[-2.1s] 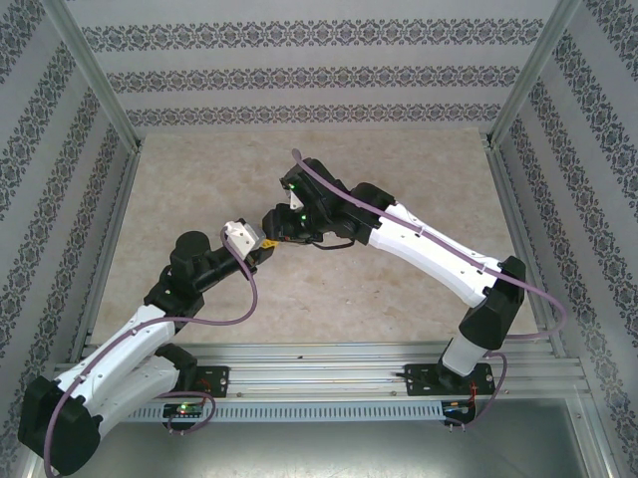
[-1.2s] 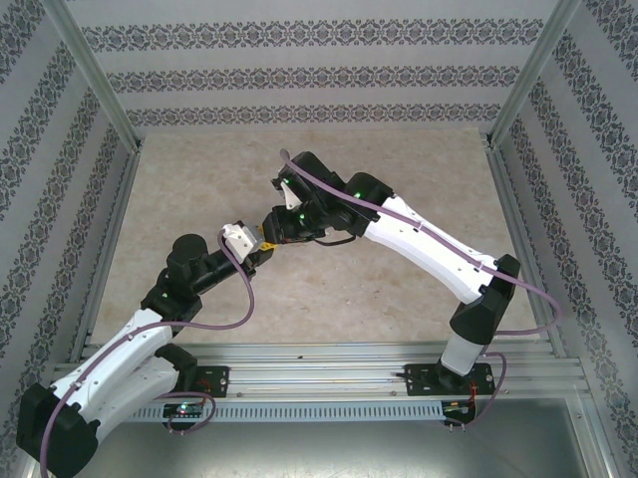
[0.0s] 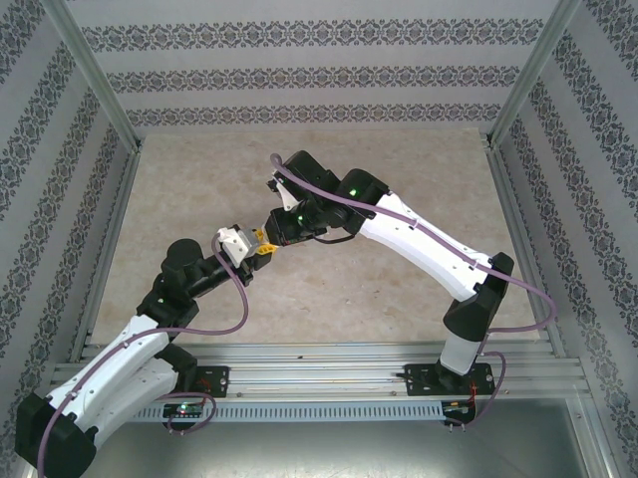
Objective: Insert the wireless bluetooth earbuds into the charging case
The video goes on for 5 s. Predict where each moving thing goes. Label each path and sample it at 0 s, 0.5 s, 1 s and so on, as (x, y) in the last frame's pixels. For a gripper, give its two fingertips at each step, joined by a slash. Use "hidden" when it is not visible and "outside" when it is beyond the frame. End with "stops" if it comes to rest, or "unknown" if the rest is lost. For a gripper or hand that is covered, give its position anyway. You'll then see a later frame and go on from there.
robot's right gripper: (273, 236)/(280, 234) (271, 236)/(275, 235) (269, 232)/(274, 231) (264, 232)/(272, 230) (264, 223)/(274, 221) (342, 214)/(355, 217) (371, 237)/(382, 240) (365, 241)/(378, 245) (360, 241)/(374, 247) (362, 240)/(374, 246) (364, 244)/(375, 249)

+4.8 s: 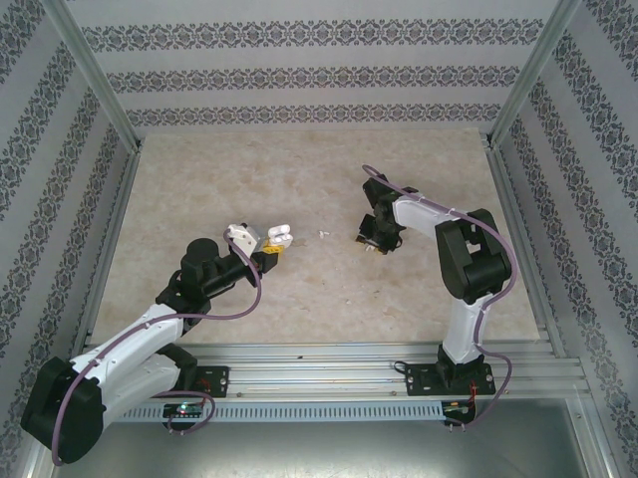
robot's left gripper: (277, 242)/(281, 246) (277, 243)/(281, 247) (276, 243)/(280, 247) (276, 244)/(279, 248) (275, 244)/(279, 248) (276, 244)/(280, 249) (282, 245)/(285, 250) (285, 240)/(289, 244) (286, 237)/(289, 241) (286, 233)/(289, 237) (287, 231)/(290, 236)
robot's right gripper: (363, 243)/(375, 249) (366, 245)/(375, 249) (361, 241)/(373, 245) (359, 241)/(371, 246) (358, 244)/(367, 247) (359, 243)/(364, 244) (351, 223)/(357, 224) (304, 217)/(311, 215) (283, 223)/(289, 221) stops

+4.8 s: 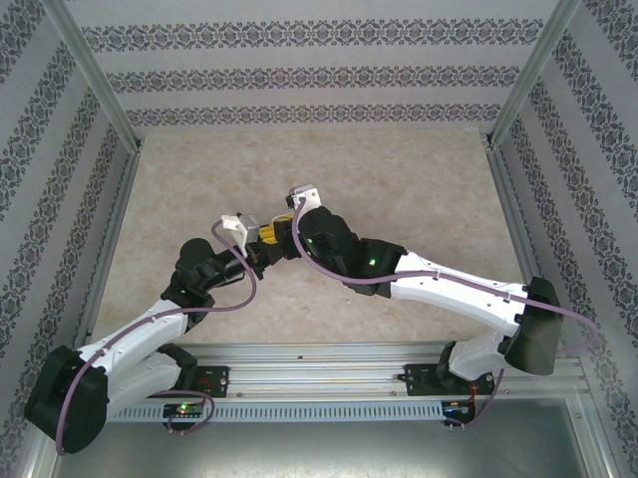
robot's right gripper: (278, 222)/(284, 220) (287, 219)/(293, 217) (306, 213)/(314, 213) (294, 227)/(303, 223) (288, 233)/(298, 229) (284, 237)/(293, 233) (287, 238)/(291, 236) (288, 239)/(292, 236) (289, 234)/(294, 229) stops

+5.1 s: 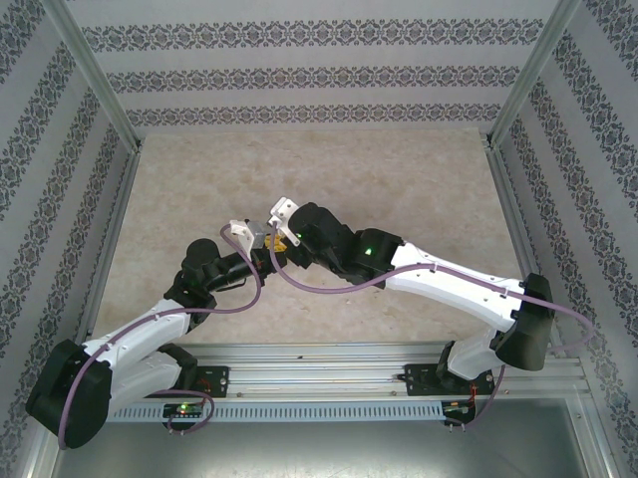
white charging case: hidden hidden hidden hidden (291, 236) (293, 235) (295, 237) (293, 244) stops
white earbud: hidden hidden hidden hidden (288, 237) (289, 238) (290, 241) (288, 247) (286, 251) stops
robot's left gripper: (290, 242)/(293, 246) (290, 242)/(293, 246) (291, 244)/(294, 248) (291, 244)/(294, 249) (290, 242)/(293, 247) (293, 240)/(295, 244) (294, 243)/(296, 248) (290, 248)/(292, 253) (289, 253)/(291, 257) stops
robot's right gripper: (287, 234)/(292, 229) (286, 238)/(291, 232) (287, 243)/(293, 235) (286, 245)/(297, 232) (290, 240)/(304, 226) (288, 242)/(298, 235) (296, 232)/(304, 228) (322, 221)/(333, 221) (309, 217)/(321, 215) (313, 232)/(326, 230) (314, 245)/(327, 244)

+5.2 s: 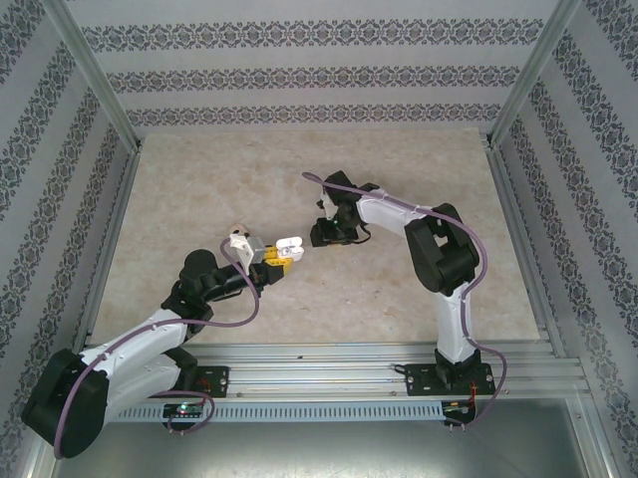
robot's left gripper: (288, 254)/(290, 259) (288, 254)/(290, 259) (288, 255)/(290, 259) (286, 255)/(289, 259) (285, 256)/(288, 260) (290, 258)/(292, 262) (296, 260)/(298, 265) stops
robot's right gripper: (316, 245)/(330, 244) (315, 234)/(329, 234) (315, 237)/(327, 236) (320, 238)/(326, 236) (318, 238)/(323, 236) (328, 222)/(332, 218) (311, 245)/(315, 238) (303, 247)/(306, 240) (304, 244)/(307, 237) (304, 245)/(306, 237) (306, 252)/(309, 244)

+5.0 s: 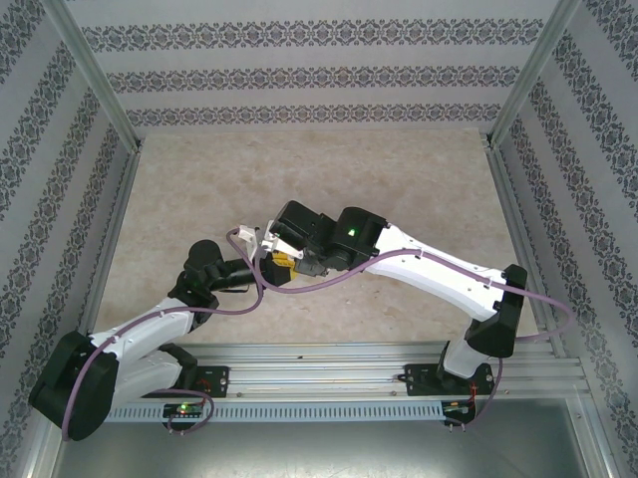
robot's left gripper: (300, 259)/(301, 263) (300, 259)/(301, 263) (300, 259)/(301, 264) (299, 259)/(301, 264) (299, 258)/(300, 262) (301, 252)/(302, 257) (302, 247)/(303, 251) (300, 246)/(302, 249) (293, 266)/(299, 268) (251, 223)/(282, 233) (184, 232)/(219, 233)
robot's right gripper: (306, 252)/(309, 244) (307, 253)/(310, 244) (304, 258)/(308, 246) (301, 259)/(309, 239) (313, 231)/(326, 216) (304, 223)/(311, 223) (302, 238)/(305, 237) (356, 220)/(370, 221) (424, 236)/(456, 245) (440, 238)/(474, 251) (423, 217)/(458, 222)

